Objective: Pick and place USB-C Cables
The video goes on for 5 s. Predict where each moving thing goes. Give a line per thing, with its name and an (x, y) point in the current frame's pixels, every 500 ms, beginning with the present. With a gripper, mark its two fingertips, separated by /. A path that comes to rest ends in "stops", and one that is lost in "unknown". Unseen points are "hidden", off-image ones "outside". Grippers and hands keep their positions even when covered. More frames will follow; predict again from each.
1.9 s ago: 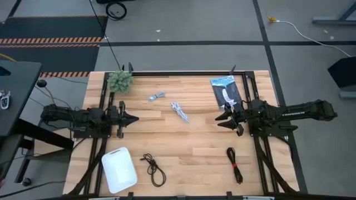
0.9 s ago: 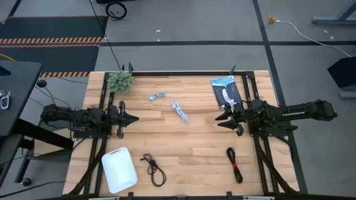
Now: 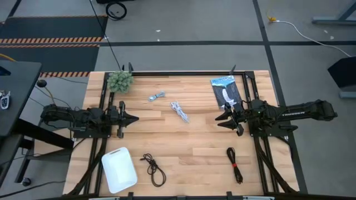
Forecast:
loosely knotted black cable: (154, 169) (154, 169) (154, 169) (154, 169) (154, 169) (154, 169) (154, 169) (153, 170) (152, 170) (149, 171) (136, 179)
robot's left gripper: (139, 118)/(139, 119) (139, 118)/(139, 118) (139, 128)/(138, 129) (141, 149)/(140, 150) (151, 153)/(148, 160) (158, 160)/(155, 168) (160, 163)/(156, 170) (156, 162)/(151, 167) (155, 161)/(153, 164) (154, 158)/(153, 161) (131, 172)/(130, 174)

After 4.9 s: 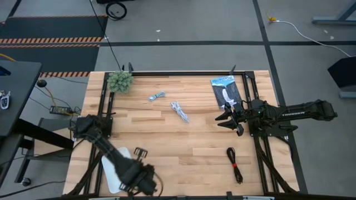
loosely knotted black cable: (136, 179) hidden hidden hidden hidden hidden hidden hidden hidden (121, 164) (121, 163)
white plastic tray: (120, 169) (120, 169) (120, 169) (120, 169) (120, 169) (120, 169) (120, 169) (119, 167) (118, 164) stops
robot's left gripper: (135, 169)/(134, 171) (125, 176)/(125, 176) (133, 180)/(134, 187) (135, 177)/(139, 186) (138, 175)/(140, 179) (129, 175)/(129, 176) (128, 175)/(128, 175) (116, 158)/(116, 159) (112, 161)/(112, 162) (114, 165)/(114, 168) (120, 164)/(120, 173)

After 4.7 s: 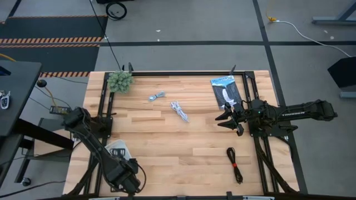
bundled white cable: (180, 112) (180, 112) (180, 112) (179, 112) (179, 113) (180, 113) (172, 130) hidden hidden hidden hidden
robot's left gripper: (118, 167)/(118, 174) (128, 156)/(129, 164) (158, 129)/(158, 134) (180, 105)/(180, 113) (181, 105)/(179, 114) (179, 112)/(179, 114) (175, 127)/(174, 129) (135, 154)/(135, 156) (115, 158)/(114, 160) (117, 157)/(115, 160) (127, 149)/(122, 157)

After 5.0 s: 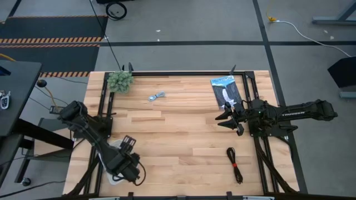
small light blue cable: (156, 96) (156, 96) hidden (156, 96) hidden hidden hidden (154, 134) hidden hidden hidden
robot's left gripper: (127, 149)/(122, 157) (140, 125)/(138, 130) (154, 101)/(155, 106) (156, 90)/(159, 96) (156, 94)/(158, 100) (157, 96)/(157, 98) (160, 111)/(160, 113) (145, 147)/(145, 150) (121, 157)/(119, 160) (117, 160)/(113, 167) (123, 153)/(121, 158)

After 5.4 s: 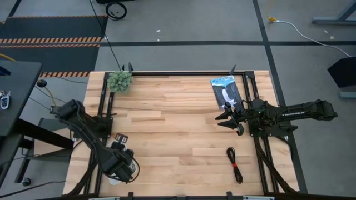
black cable with red strap: (235, 165) (235, 165) (235, 165) (235, 165) (235, 165) (235, 165) (235, 165) (235, 165) (229, 162) (219, 156) (209, 150)
robot's left gripper: (118, 148)/(116, 152) (141, 156)/(140, 158) (175, 133)/(175, 134) (185, 127)/(185, 127) (178, 131)/(178, 132) (165, 132)/(165, 132) (161, 125)/(161, 129) (159, 122)/(160, 128) (159, 122)/(160, 128) (159, 124)/(160, 131) (163, 128)/(163, 136)
robot's right gripper: (218, 124)/(215, 119) (218, 124)/(215, 119) (218, 124)/(215, 119) (219, 121)/(217, 117) (216, 124)/(213, 121) (213, 142)/(216, 138) (237, 159)/(241, 155) (234, 168)/(238, 164) (237, 168)/(241, 164) (238, 168)/(240, 166) (212, 157)/(213, 155)

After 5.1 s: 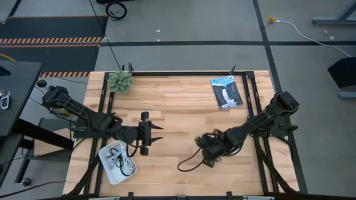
black cable with red strap: (207, 149) (191, 140) (179, 138) (175, 137) (175, 135) (166, 135) (153, 135) (135, 149) (122, 159) stops
robot's left gripper: (163, 129)/(163, 137) (171, 132)/(171, 144) (174, 132)/(173, 144) (175, 134)/(174, 143) (175, 137)/(175, 140) (169, 137)/(169, 138) (150, 136)/(150, 137) (120, 158)/(120, 159) (104, 154)/(103, 156) (101, 147)/(101, 148) (108, 148)/(107, 149)
robot's right gripper: (207, 152)/(207, 150) (181, 144)/(181, 141) (174, 140)/(174, 136) (171, 141)/(170, 137) (171, 138)/(171, 133) (182, 145)/(182, 132) (191, 152)/(190, 139) stops

